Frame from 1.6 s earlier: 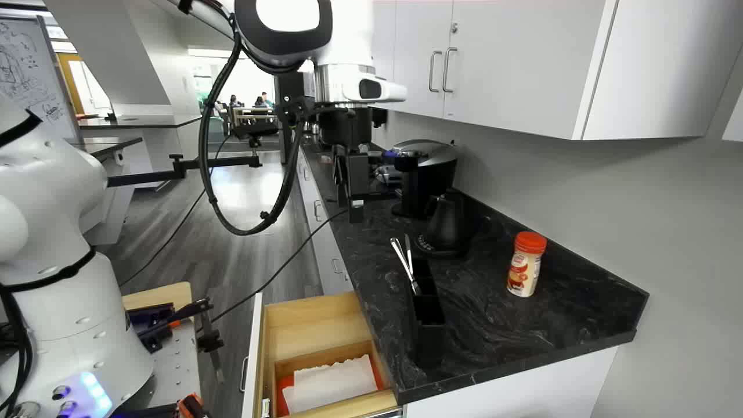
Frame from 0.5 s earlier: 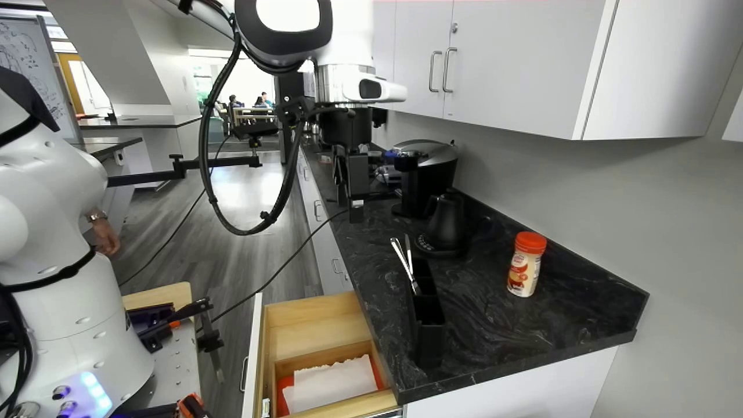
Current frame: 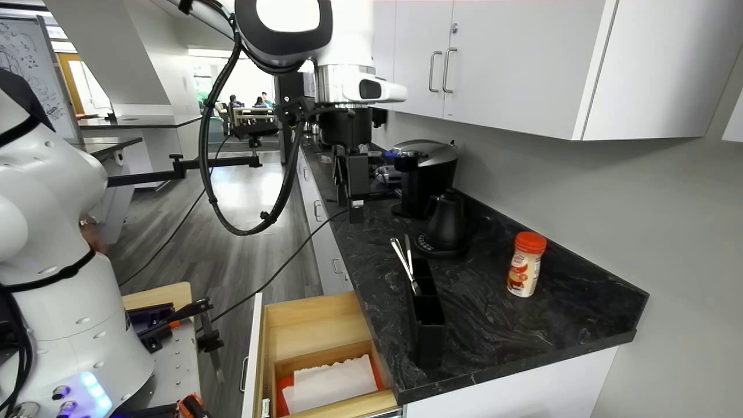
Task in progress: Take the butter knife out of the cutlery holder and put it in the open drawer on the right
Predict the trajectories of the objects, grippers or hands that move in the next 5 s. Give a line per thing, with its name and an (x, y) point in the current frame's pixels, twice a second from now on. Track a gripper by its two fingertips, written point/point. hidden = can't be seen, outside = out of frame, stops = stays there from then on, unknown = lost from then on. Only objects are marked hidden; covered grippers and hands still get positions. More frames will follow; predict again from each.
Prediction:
gripper: (358, 221)/(346, 207) (360, 224)/(347, 210) (376, 245)/(353, 234) (402, 267)/(373, 261) (416, 258)/(385, 256) (423, 246)/(393, 248) (426, 243)/(396, 246) (425, 248)/(397, 250) (415, 251)/(390, 252) stops

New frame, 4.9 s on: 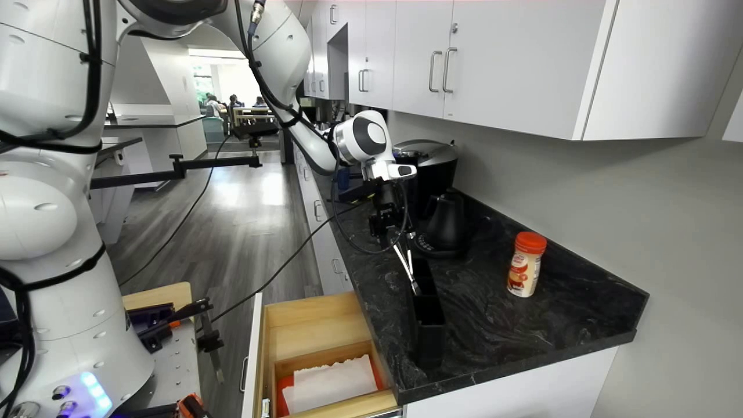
gripper: (412, 248)/(388, 251) (407, 253)/(393, 254) (403, 254)/(399, 254) (403, 255)/(400, 256) (410, 250)/(405, 252) (409, 250)/(404, 252) (410, 250)/(399, 255) (403, 254)/(402, 254) (410, 248)/(396, 254) (420, 232)/(393, 245) (417, 224)/(388, 236)

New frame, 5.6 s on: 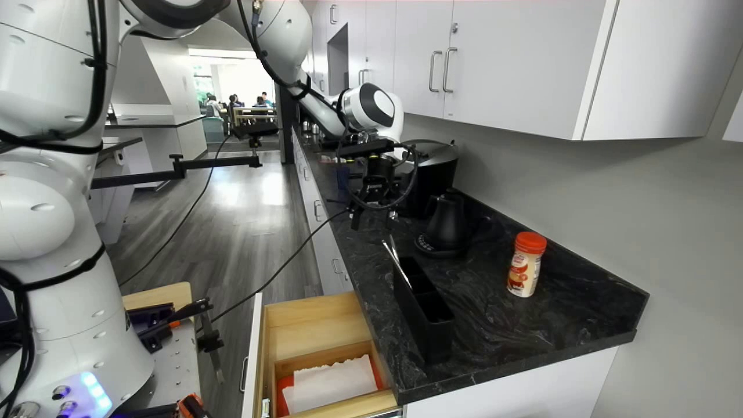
silver butter knife: (405, 279) (405, 279) (405, 279) (405, 279) (407, 278) (411, 278) (413, 277) (416, 277) (412, 274) (422, 236) (424, 218)
black cutlery holder: (423, 309) (423, 309) (423, 309) (423, 309) (423, 309) (423, 309) (423, 309) (428, 309) (434, 308) stops
gripper: (388, 229)/(357, 230) (395, 240)/(362, 240) (405, 251)/(372, 255) (414, 252)/(381, 261) (422, 250)/(390, 264) (426, 249)/(395, 265) (421, 257)/(404, 267) (414, 263)/(410, 265) (408, 267)/(404, 269) (425, 230)/(422, 232) (424, 201)/(420, 203)

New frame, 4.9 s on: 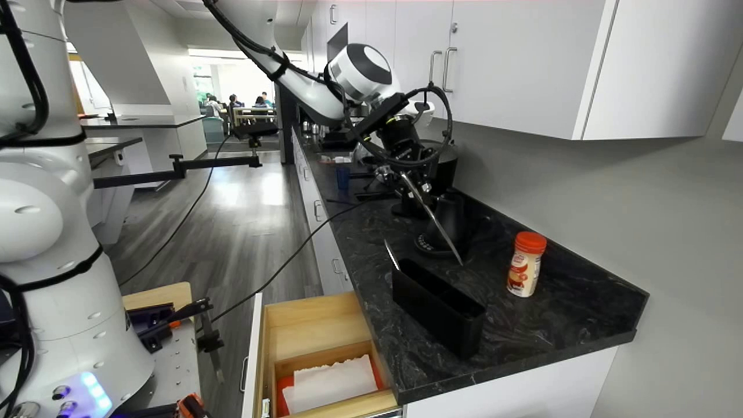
silver butter knife: (433, 218) (398, 217) (363, 210) (361, 234) (359, 258) (356, 274) (346, 284) (340, 286) (352, 275) (350, 267) (338, 272)
gripper: (429, 205)/(425, 207) (395, 200)/(391, 201) (363, 194)/(360, 194) (348, 216)/(346, 215) (355, 249)/(353, 247) (352, 265)/(349, 263) (346, 273)/(344, 271) (340, 281)/(338, 279) (352, 273)/(350, 270) (349, 262)/(347, 260) (336, 270)/(334, 267)

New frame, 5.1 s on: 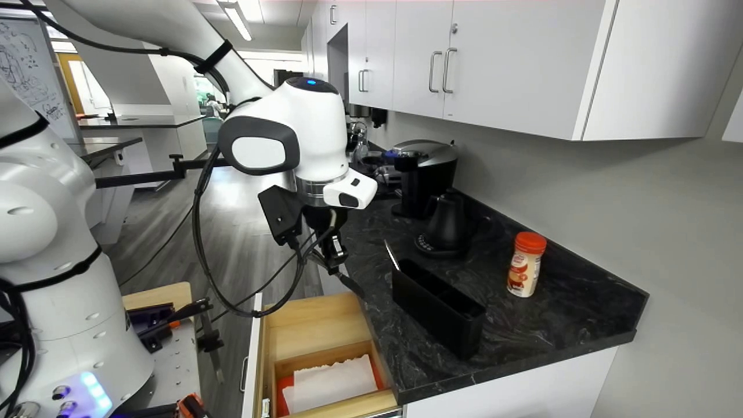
silver butter knife: (337, 273) (324, 297) (308, 323) (303, 335) (317, 338) (320, 341) (314, 346) (308, 346) (304, 347) (305, 349) (309, 360)
gripper: (334, 272)/(332, 269) (322, 297)/(321, 293) (307, 324)/(306, 320) (290, 343)/(290, 339) (316, 338)/(314, 334) (317, 341)/(316, 337) (309, 346)/(308, 343) (303, 347)/(302, 344) (299, 348)/(297, 345) (300, 347)/(299, 344) (317, 336)/(315, 333)

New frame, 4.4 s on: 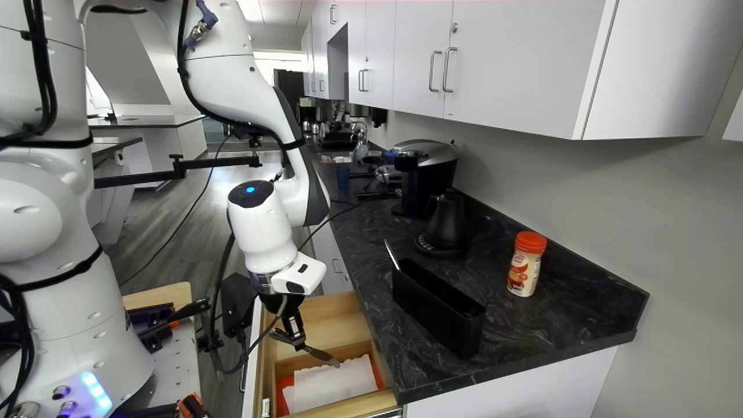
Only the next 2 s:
silver butter knife: (304, 347) (308, 358) (312, 368) (315, 375) (315, 375)
gripper: (299, 348)/(298, 345) (314, 338)/(313, 335) (324, 334)/(320, 328) (325, 341)/(315, 322) (319, 348)/(306, 321)

